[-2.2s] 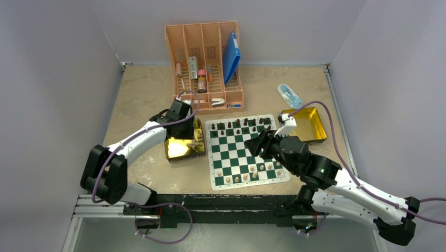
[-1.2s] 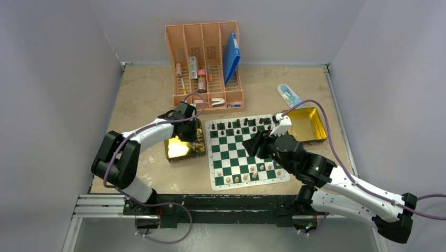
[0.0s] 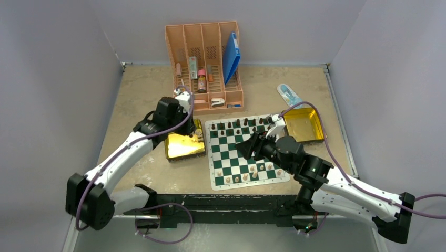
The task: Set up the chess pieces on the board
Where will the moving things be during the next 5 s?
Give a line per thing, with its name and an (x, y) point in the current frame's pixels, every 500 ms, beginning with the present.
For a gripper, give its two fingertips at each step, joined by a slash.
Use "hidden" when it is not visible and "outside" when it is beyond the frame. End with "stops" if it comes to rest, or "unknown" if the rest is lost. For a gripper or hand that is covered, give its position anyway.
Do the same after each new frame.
light wooden chess piece: hidden (205, 132) (209, 133) (212, 134) (212, 134) (212, 135) (212, 136) (212, 136) (212, 136) (216, 133) (223, 129)
robot's left gripper: (192, 127)/(195, 128) (199, 127)/(201, 128) (204, 127)/(206, 127) (207, 127)/(209, 128) (208, 128)/(209, 128) (209, 128)/(210, 129) (209, 129)/(210, 130) (208, 130)/(210, 131) (207, 130)/(209, 131) (197, 127)/(199, 128) (187, 124)/(190, 125)
robot's right gripper: (235, 145)/(245, 143) (220, 146)/(228, 143) (213, 140)/(217, 139) (214, 136)/(215, 139) (215, 134)/(215, 138) (216, 135)/(215, 138) (217, 135)/(217, 137) (217, 135)/(217, 136) (215, 135)/(216, 136) (221, 126)/(221, 126) (223, 140)/(225, 140)

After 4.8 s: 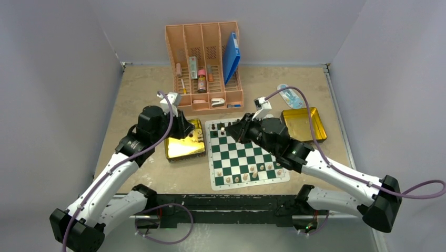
light wooden chess piece: (223, 129) hidden hidden hidden hidden hidden hidden hidden hidden hidden (220, 181)
robot's left gripper: (191, 125)/(194, 126) (184, 123)/(186, 124) (183, 123)/(186, 124) (182, 123)/(185, 124) (182, 123)/(185, 124) (182, 124)/(185, 125) (182, 124)/(185, 125) (182, 124)/(185, 125) (182, 124)/(185, 125) (183, 125)/(186, 125) (193, 130)/(195, 130)
robot's right gripper: (226, 128)/(227, 128) (218, 164)/(220, 164) (217, 175)/(219, 174) (217, 178)/(218, 177) (217, 180)/(219, 178) (217, 179)/(219, 178) (218, 179)/(219, 178) (217, 179)/(219, 178) (217, 179)/(220, 177) (216, 180)/(221, 176) (209, 159)/(216, 156)

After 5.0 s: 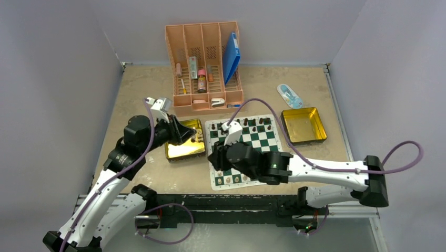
light wooden chess piece: (194, 129) (198, 129) (198, 129) (199, 129) (201, 128) (203, 127) (207, 126) (219, 131) (236, 138) (235, 140) (232, 148)
light wooden chess piece: (199, 139) (199, 139) (199, 139) (199, 139) (199, 139) (201, 139) (214, 141) (244, 138) (270, 127) stops
robot's left gripper: (193, 129)/(195, 130) (197, 130)/(198, 130) (198, 129)/(198, 129) (202, 128)/(202, 128) (202, 128)/(202, 127) (203, 127)/(203, 127) (209, 123)/(209, 124) (215, 128)/(215, 131) (242, 138)/(242, 141) (234, 141)/(235, 144) (232, 147)/(233, 150)
robot's right gripper: (209, 157)/(216, 153) (210, 151)/(219, 144) (208, 146)/(208, 140) (203, 153)/(209, 134) (199, 148)/(206, 130) (197, 141)/(199, 135) (208, 143)/(209, 141) (241, 137)/(241, 136) (264, 129)/(265, 129) stops

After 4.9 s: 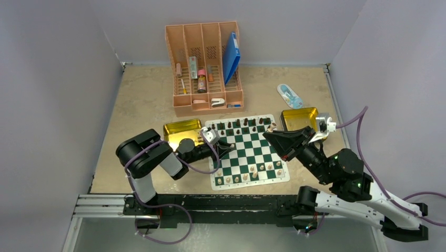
light wooden chess piece: (232, 145) (232, 155) hidden hidden hidden hidden hidden hidden hidden hidden hidden
robot's left gripper: (232, 145)/(234, 148) (233, 154)/(234, 157) (232, 156)/(233, 158) (231, 156)/(232, 159) (231, 158)/(232, 161) (231, 158)/(232, 161) (230, 158)/(231, 162) (229, 159)/(231, 163) (230, 154)/(233, 159) stops

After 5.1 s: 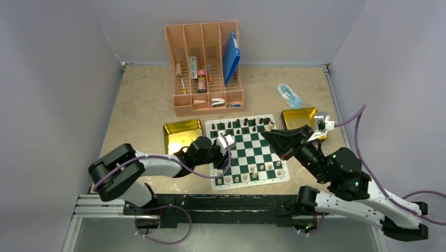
light wooden chess piece: (269, 127) (269, 127) (269, 127) (270, 126) (282, 119) (288, 116) stops
robot's left gripper: (230, 154)/(234, 160) (229, 156)/(233, 162) (230, 159)/(231, 161) (237, 156)/(238, 158) (263, 159)/(264, 162) (271, 168)/(272, 171) (275, 169)/(276, 172) (274, 171)/(274, 174) stops
robot's right gripper: (262, 130)/(263, 130) (262, 131)/(262, 130) (261, 131)/(262, 131) (262, 130)/(263, 130) (273, 122)/(274, 121) (279, 119)/(280, 119) stops

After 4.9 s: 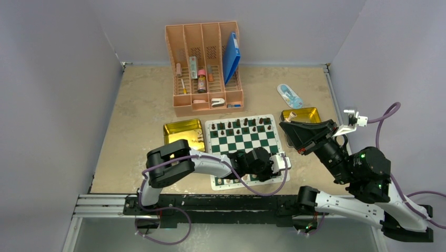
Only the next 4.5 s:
light wooden chess piece: (291, 116) (291, 116) hidden hidden hidden hidden hidden (239, 148) stops
robot's left gripper: (274, 168)/(276, 176) (276, 162)/(279, 171) (255, 149)/(261, 156) (233, 137)/(241, 142) (228, 135)/(236, 139) (232, 134)/(236, 136) (232, 141)/(235, 143) (235, 142)/(237, 143) (237, 142)/(238, 141) (240, 142)/(241, 141)
robot's right gripper: (281, 120)/(282, 120) (281, 121)/(281, 120) (269, 128)/(270, 127) (238, 142)/(239, 141) (230, 144)/(230, 143) (228, 144)/(228, 143) (231, 150)/(237, 141) (240, 158)/(246, 146) (240, 154)/(245, 145) (237, 153)/(240, 147)

